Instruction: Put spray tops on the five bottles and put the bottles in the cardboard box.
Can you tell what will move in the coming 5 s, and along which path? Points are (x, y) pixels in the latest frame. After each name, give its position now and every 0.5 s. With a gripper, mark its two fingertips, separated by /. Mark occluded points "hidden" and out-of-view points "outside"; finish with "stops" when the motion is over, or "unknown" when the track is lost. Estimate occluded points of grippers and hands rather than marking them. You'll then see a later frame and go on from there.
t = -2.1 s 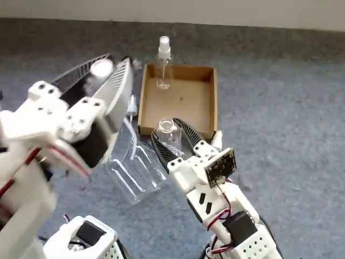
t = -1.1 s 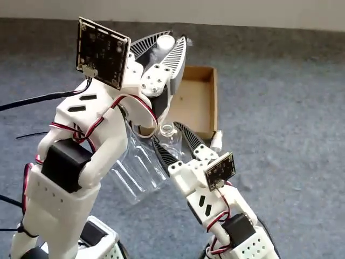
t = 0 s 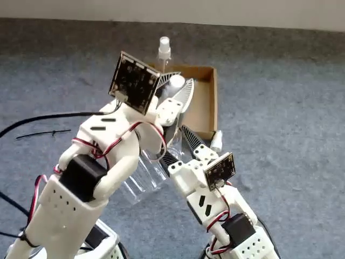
small clear bottle: (171, 144) (171, 145) (171, 146) (170, 147) (170, 147) (170, 122) (166, 86) (157, 81) (151, 90) (144, 94) (146, 89)
small white spray top: (175, 96) hidden (168, 124) (166, 126) (166, 126) (164, 98) (160, 60) (150, 57) (146, 59) (142, 54) (149, 54)
left gripper: (181, 73)/(192, 79) (174, 104)/(187, 109) (166, 94)/(192, 106) (152, 93)/(178, 105) (137, 88)/(162, 97) (101, 101)/(127, 107) (61, 123)/(86, 126) (63, 122)/(88, 124) (89, 118)/(119, 126) (115, 115)/(150, 128) (114, 117)/(149, 130)
right gripper: (154, 136)/(175, 122) (153, 137)/(175, 124) (153, 137)/(175, 125) (152, 139)/(174, 126) (153, 138)/(174, 126) (152, 113)/(174, 100) (149, 77)/(171, 64) (141, 72)/(161, 61) (135, 76)/(157, 66) (129, 73)/(152, 65) (134, 71)/(157, 62)

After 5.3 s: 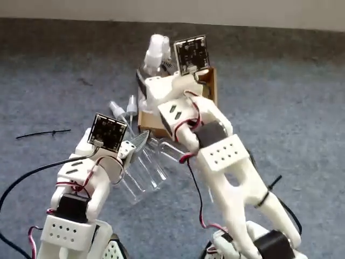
small clear bottle: (148, 86) (157, 91) (161, 97) (159, 100) (156, 95) (155, 92) stops
small white spray top: (154, 54) (161, 64) (162, 73) (160, 77) (159, 71) (157, 68) (156, 68) (156, 67) stops
left gripper: (113, 118)/(149, 131) (82, 115)/(118, 121) (69, 114)/(105, 117) (69, 114)/(105, 117) (69, 114)/(105, 117) (70, 116)/(106, 118) stops
right gripper: (137, 69)/(160, 60) (147, 73)/(167, 66) (152, 78)/(169, 72) (152, 80)/(167, 75) (150, 74)/(166, 70) (148, 70)/(164, 66) (148, 70)/(164, 66) (147, 69)/(163, 65) stops

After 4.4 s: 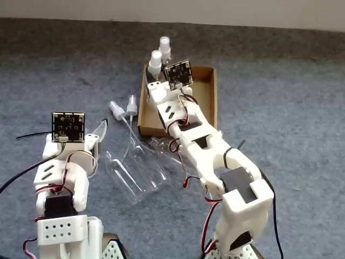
left gripper: (71, 117)/(106, 120) (71, 117)/(106, 120) (71, 117)/(106, 120) (71, 117)/(106, 120) (71, 117)/(106, 120) (71, 117)/(106, 120) (61, 118)/(97, 118) (56, 119)/(92, 117) stops
right gripper: (146, 67)/(162, 64) (146, 67)/(162, 64) (144, 69)/(161, 63) (142, 70)/(161, 63) (142, 59)/(159, 51) (143, 49)/(162, 38) (148, 115)/(164, 103) (153, 147)/(167, 134) (157, 155)/(172, 141) (160, 160)/(175, 145) (165, 163)/(177, 149)

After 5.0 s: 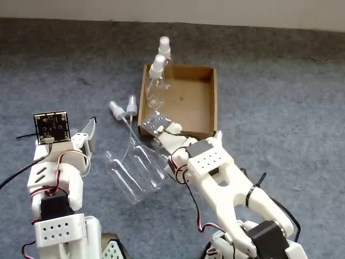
large clear bottle: (176, 159) (208, 170) (253, 165) (273, 163) (267, 163) (259, 165) (256, 166) (259, 160) (262, 143) (245, 139) (229, 143)
left gripper: (58, 119)/(94, 118) (58, 119)/(94, 118) (58, 119)/(95, 118) (58, 119)/(95, 118) (58, 119)/(95, 118) (58, 119)/(94, 118) (58, 119)/(94, 118) (58, 119)/(95, 118) (58, 119)/(94, 117) (64, 112)/(94, 106) (89, 99)/(115, 91)
right gripper: (165, 163)/(177, 149) (198, 172)/(215, 162) (243, 165)/(262, 162) (263, 161)/(283, 162) (257, 160)/(276, 160) (248, 161)/(268, 159) (246, 162)/(266, 160) (251, 152)/(271, 152) (248, 137)/(270, 134) (225, 138)/(248, 127) (212, 144)/(233, 131)

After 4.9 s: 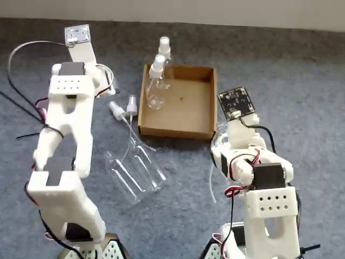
large clear bottle: (229, 143) (229, 143) (228, 143) (227, 142) (191, 133) (177, 140) (176, 145) (181, 142) stops
large white spray top: (123, 117) (112, 109) (101, 101) (90, 93) (62, 59) (115, 44) (188, 45) (180, 72) (183, 110) (183, 117) (182, 116)
large clear bottle: (127, 178) (124, 180) (122, 181) stops
left gripper: (89, 100)/(117, 92) (86, 93)/(109, 86) (83, 86)/(100, 79) (80, 79)/(92, 73) (45, 35)/(68, 30) (107, 14)/(130, 15) (194, 18)/(210, 24) (181, 51)/(197, 59) (181, 96)/(198, 106) (173, 98)/(201, 115) (166, 98)/(193, 114)
right gripper: (212, 144)/(233, 131) (212, 143)/(233, 131) (211, 143)/(232, 131) (211, 143)/(232, 131) (173, 129)/(198, 114) (159, 134)/(184, 119) (158, 140)/(182, 125) (163, 138)/(188, 123) (164, 137)/(190, 122) stops

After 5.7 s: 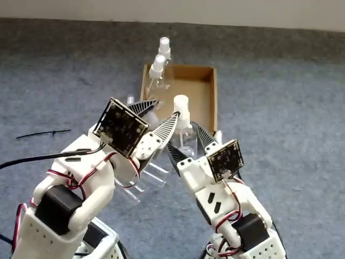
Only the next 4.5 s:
large clear bottle: (184, 140) (171, 108) (158, 86) (149, 104) (140, 121) (140, 120) (140, 119) (140, 118) (141, 114) (141, 114)
large white spray top: (182, 115) (167, 78) (154, 53) (148, 74) (143, 96) (143, 95) (144, 93) (144, 90) (145, 84) (144, 83)
left gripper: (159, 101)/(178, 113) (143, 112)/(172, 129) (129, 120)/(165, 141) (127, 119)/(158, 136) (125, 118)/(151, 132) (125, 117)/(150, 132) (124, 116)/(149, 131) (124, 116)/(148, 131) stops
right gripper: (166, 137)/(192, 122) (151, 105)/(180, 92) (137, 83)/(168, 71) (130, 99)/(160, 84) (123, 115)/(151, 97) (123, 114)/(151, 96) (123, 113)/(151, 95) (122, 110)/(152, 93) (123, 105)/(153, 90) (122, 105)/(153, 90)

